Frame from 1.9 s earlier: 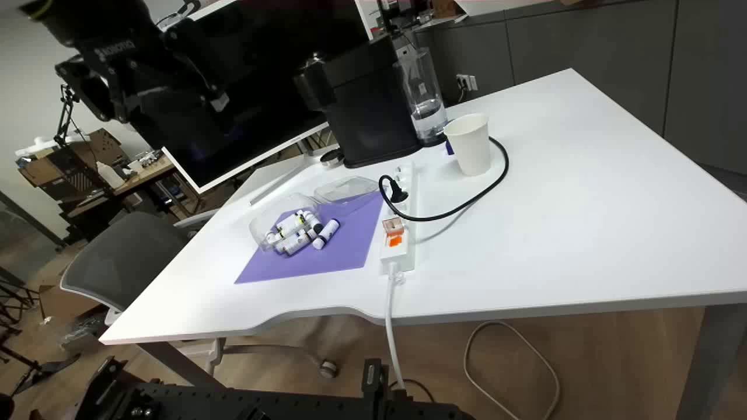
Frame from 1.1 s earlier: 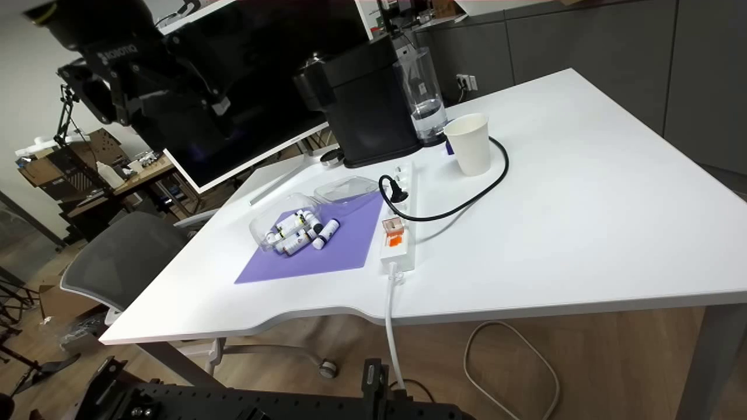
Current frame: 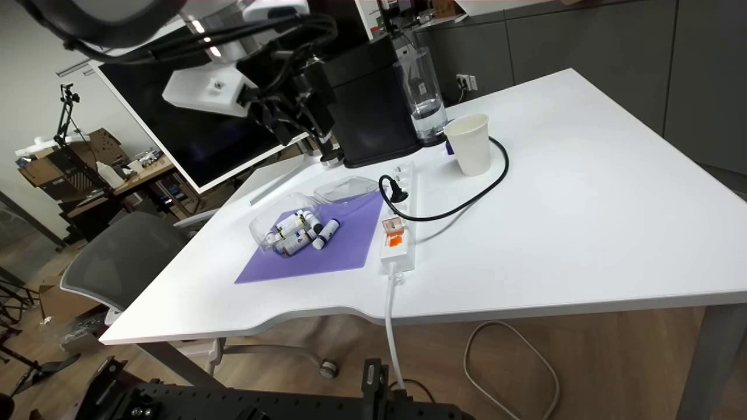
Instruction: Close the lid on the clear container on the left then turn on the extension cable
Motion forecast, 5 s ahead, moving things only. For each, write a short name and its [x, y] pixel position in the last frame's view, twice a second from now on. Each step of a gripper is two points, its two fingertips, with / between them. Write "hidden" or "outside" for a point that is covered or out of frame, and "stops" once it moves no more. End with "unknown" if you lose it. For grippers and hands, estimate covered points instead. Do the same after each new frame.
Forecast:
gripper: [329, 151]/[291, 143] [343, 181]/[315, 164] [352, 194]/[326, 175] [355, 192]/[330, 172] [365, 202]/[345, 179] [369, 209]/[350, 185] [370, 206]/[349, 182] [361, 203]/[338, 179] [353, 190]/[328, 167] [342, 179]/[312, 160] [325, 174]/[290, 162]

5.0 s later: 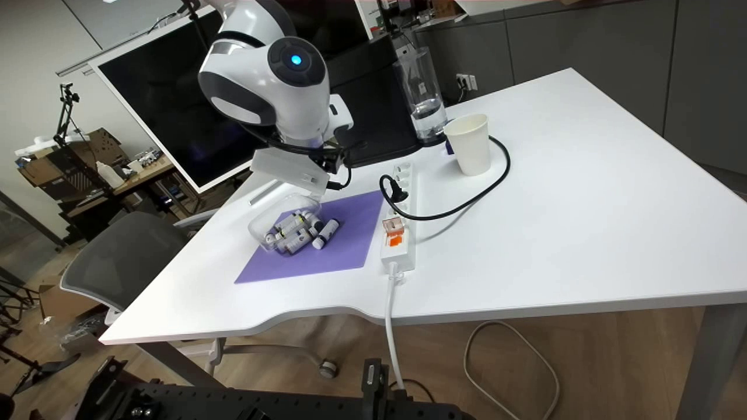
clear plastic lid: hidden hidden hidden hidden [266, 203] [266, 213] [265, 222] stops
clear container with small bottles: [287, 225] [287, 225] [281, 229] [274, 233] [268, 237] stops
gripper: [325, 174]/[290, 162] [306, 176]/[268, 170] [291, 185]/[250, 184] [276, 198]/[233, 201] [274, 192]/[232, 201] [271, 184]/[231, 197] [270, 184]/[230, 193] [252, 184]/[209, 188] [302, 162]/[263, 168] [363, 190]/[332, 194] [367, 228]/[354, 231]

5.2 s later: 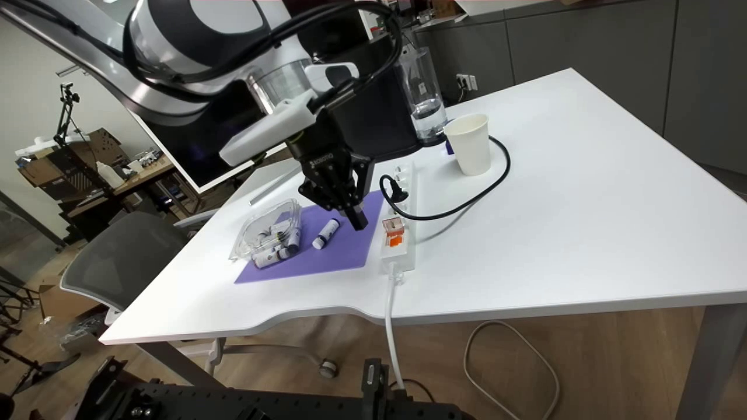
gripper: [365, 226]/[363, 227] [374, 217]/[374, 217] [387, 224]/[386, 224] [400, 228]/[399, 228] [403, 233]/[403, 234] [399, 233]/[399, 233] [400, 233]/[399, 233] [402, 233]/[402, 233] [405, 232]/[405, 232] [404, 232]/[403, 232] [394, 235]/[393, 235]

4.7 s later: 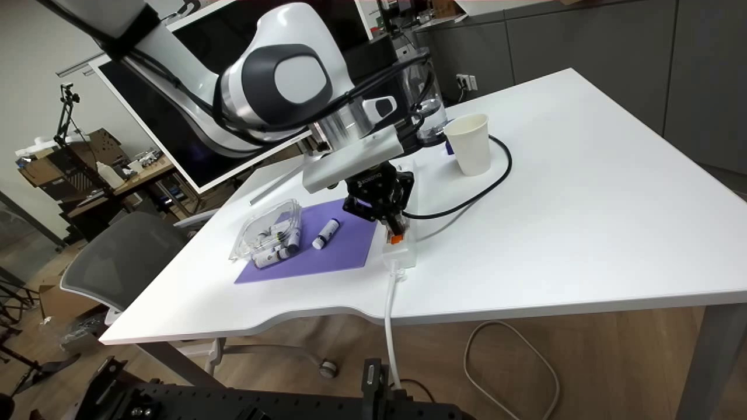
gripper: [401, 232]/[401, 232] [390, 241]/[389, 241] [392, 242]/[391, 242] [390, 243]/[389, 244] [392, 239]/[391, 239] [396, 240]/[396, 240] [394, 239]/[393, 239] [397, 240]/[397, 240] [400, 240]/[400, 240] [401, 241]/[401, 241] [385, 237]/[384, 237]

